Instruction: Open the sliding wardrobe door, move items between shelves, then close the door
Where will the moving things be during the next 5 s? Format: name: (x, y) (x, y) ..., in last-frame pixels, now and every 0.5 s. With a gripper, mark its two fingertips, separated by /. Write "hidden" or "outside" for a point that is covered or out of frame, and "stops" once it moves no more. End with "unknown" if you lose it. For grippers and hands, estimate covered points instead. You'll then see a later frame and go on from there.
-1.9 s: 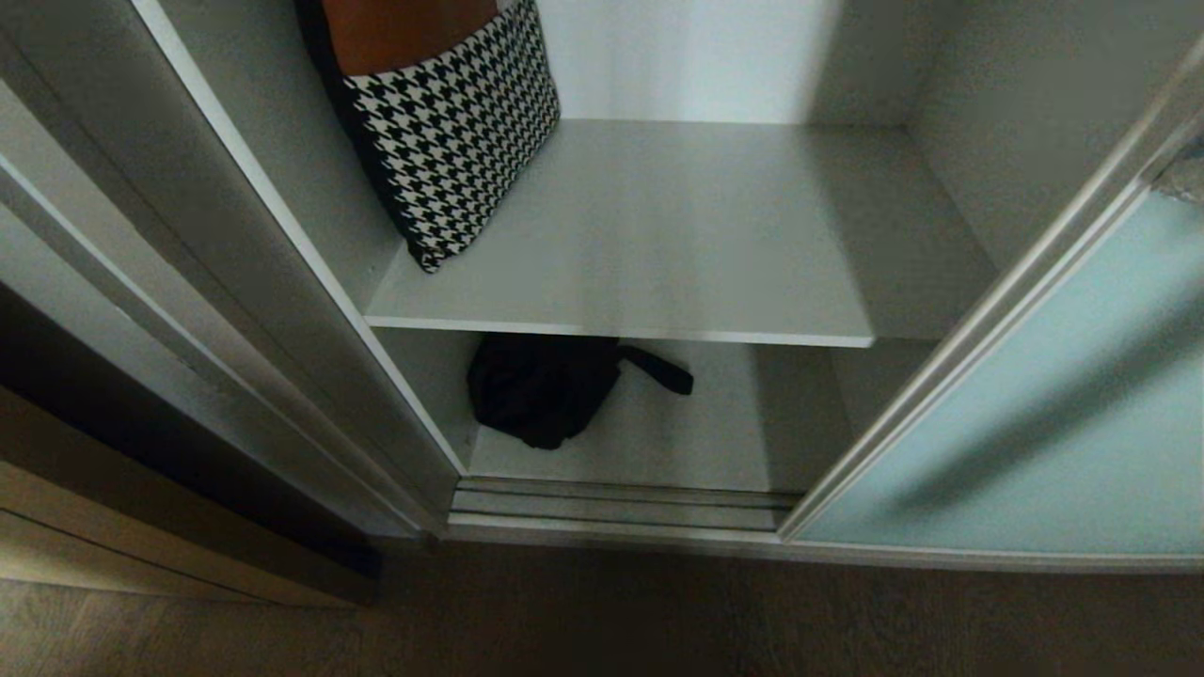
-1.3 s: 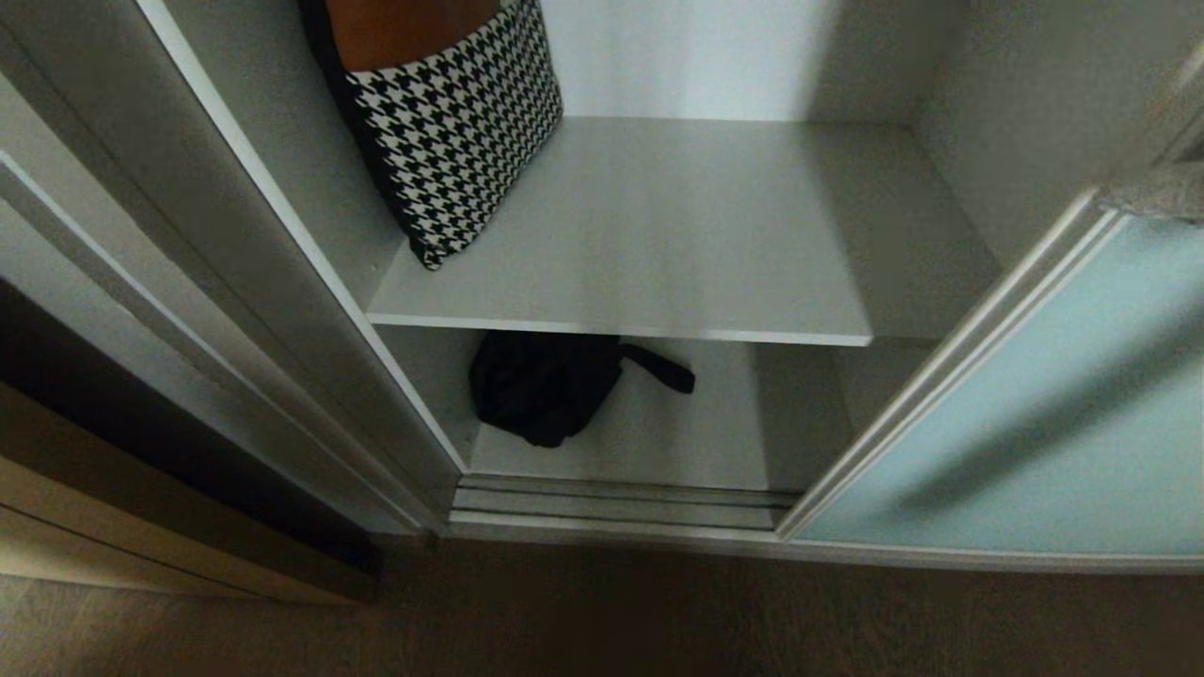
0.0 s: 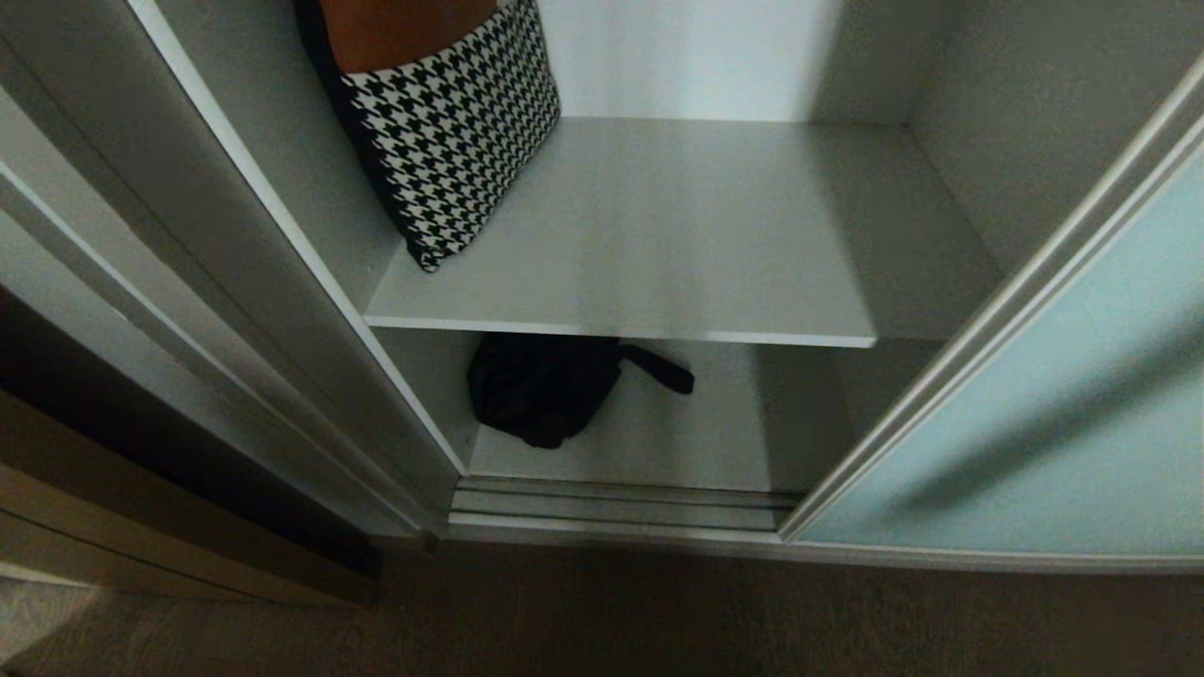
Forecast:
frosted glass sliding wardrobe door: (1057, 382) (1057, 382) (1057, 382) (1053, 374) (1033, 346) (990, 309) (949, 290) (919, 280) (898, 272) stops
robot's right gripper: outside outside outside outside (1096, 93)/(1096, 95) (1064, 20)/(1064, 23) outside outside stops

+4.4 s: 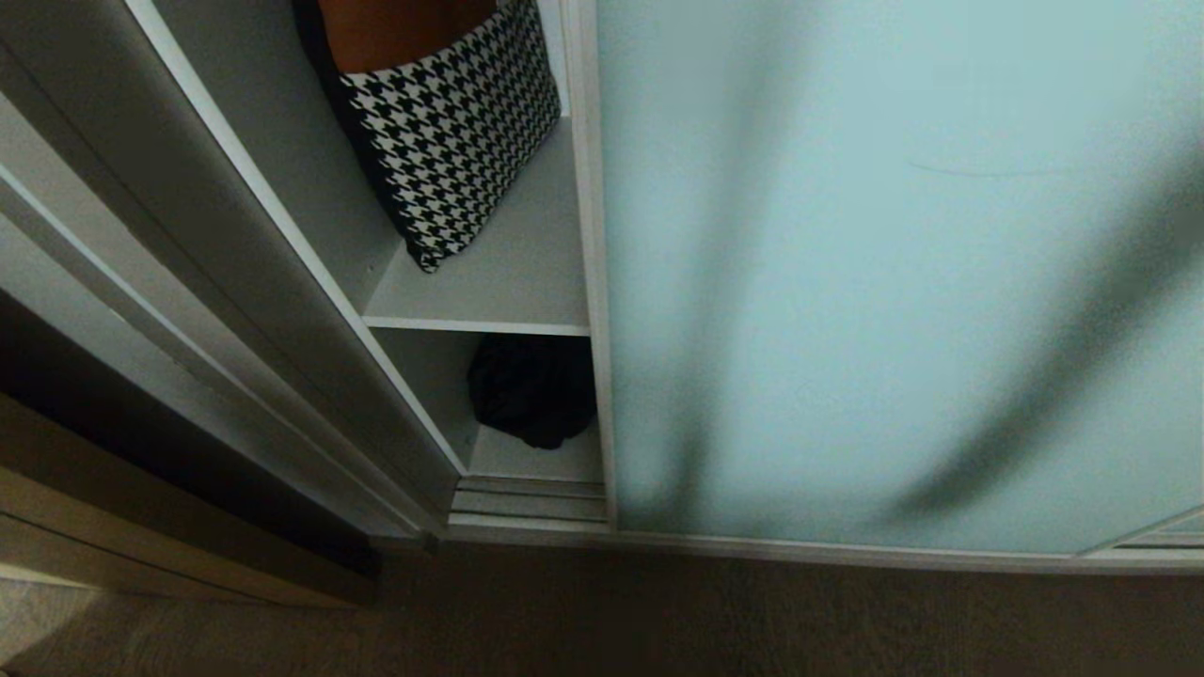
frosted glass sliding wardrobe door: (890, 271) (890, 271) (890, 271) (890, 271) (890, 271) (890, 271) (890, 271) (890, 271) (890, 271) (886, 269) (863, 264)

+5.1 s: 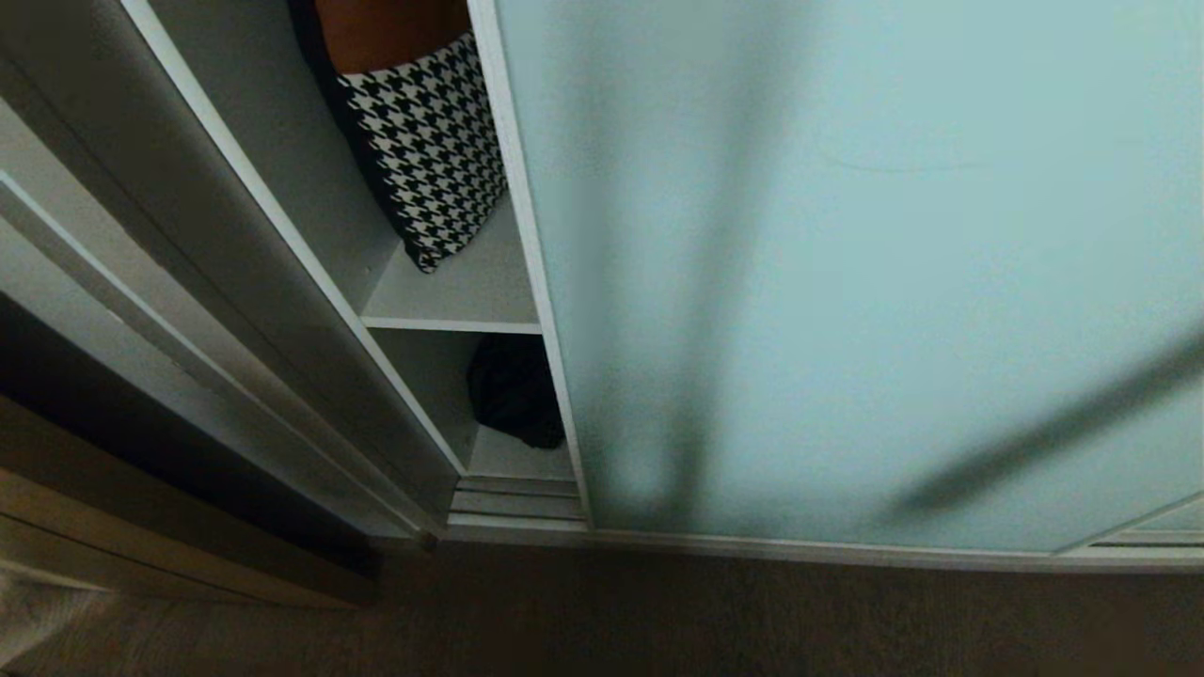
frosted glass sliding wardrobe door: (860, 263) (813, 251) (771, 242) (738, 237) (712, 232) (687, 229) (668, 228) stops

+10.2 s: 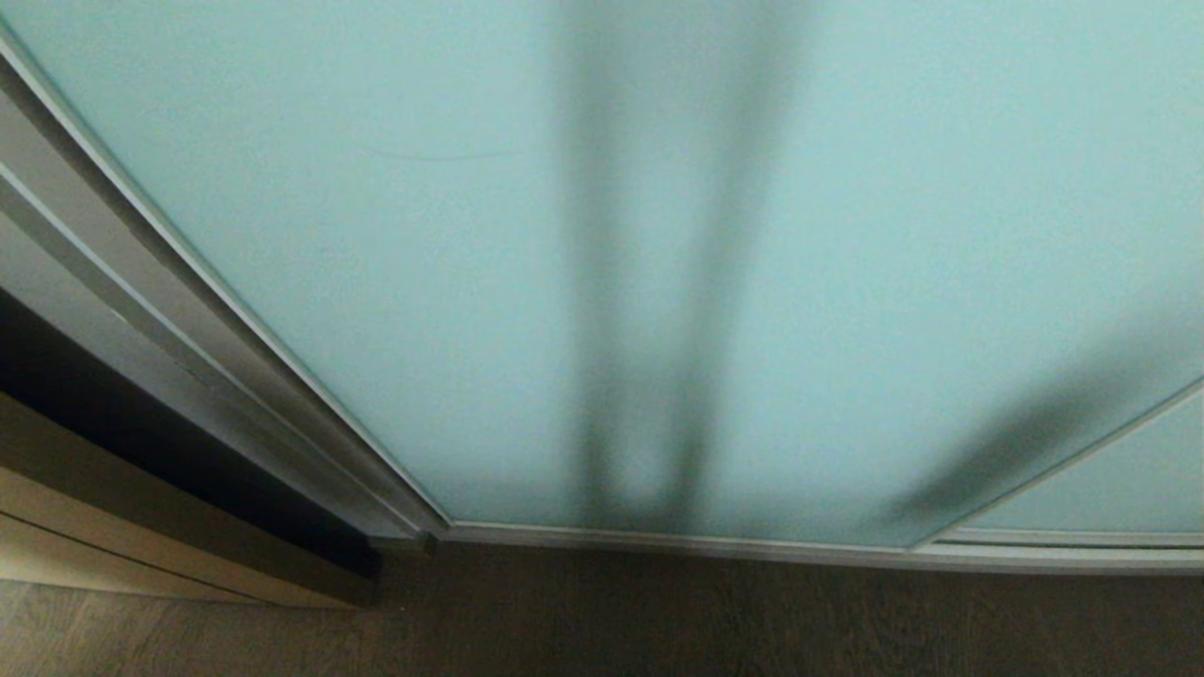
frosted glass sliding wardrobe door: (662, 228) (662, 228) (669, 224) (677, 219) (685, 214) (685, 214) (685, 214) (685, 214) (686, 214) (691, 216) (710, 221)

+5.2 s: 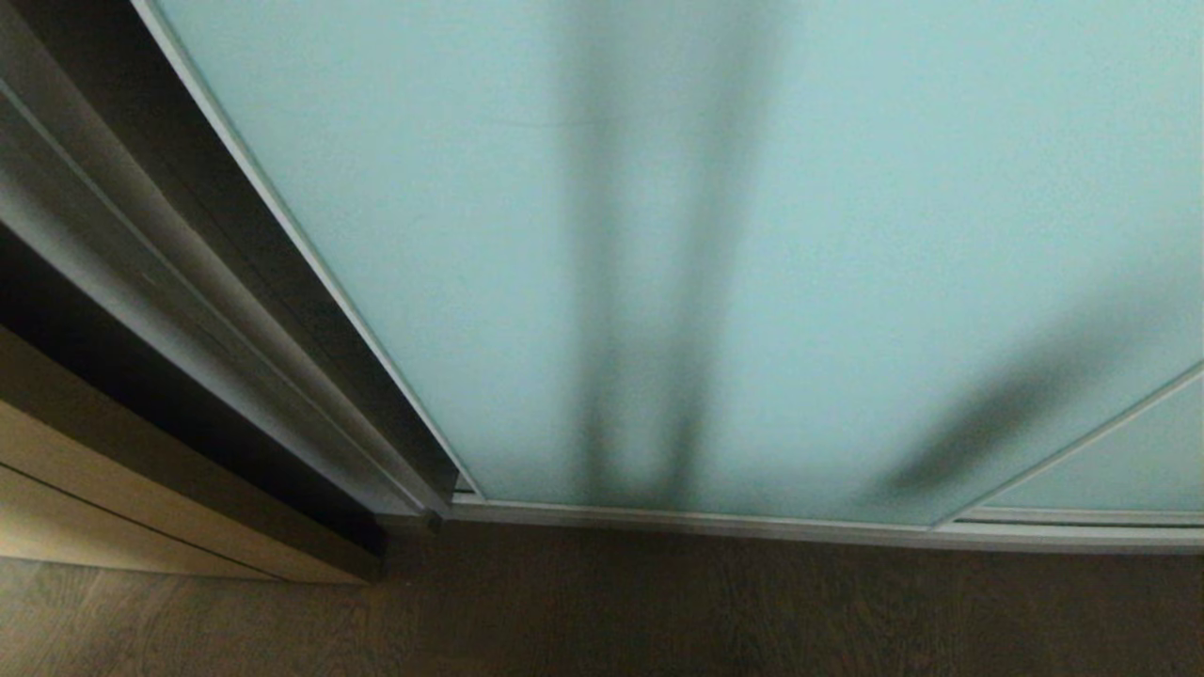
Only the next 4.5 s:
frosted glass sliding wardrobe door: (720, 224) (755, 232) (790, 241) (852, 254) (910, 267) (957, 285) (998, 307) (1028, 329) (1051, 355) (1068, 382)

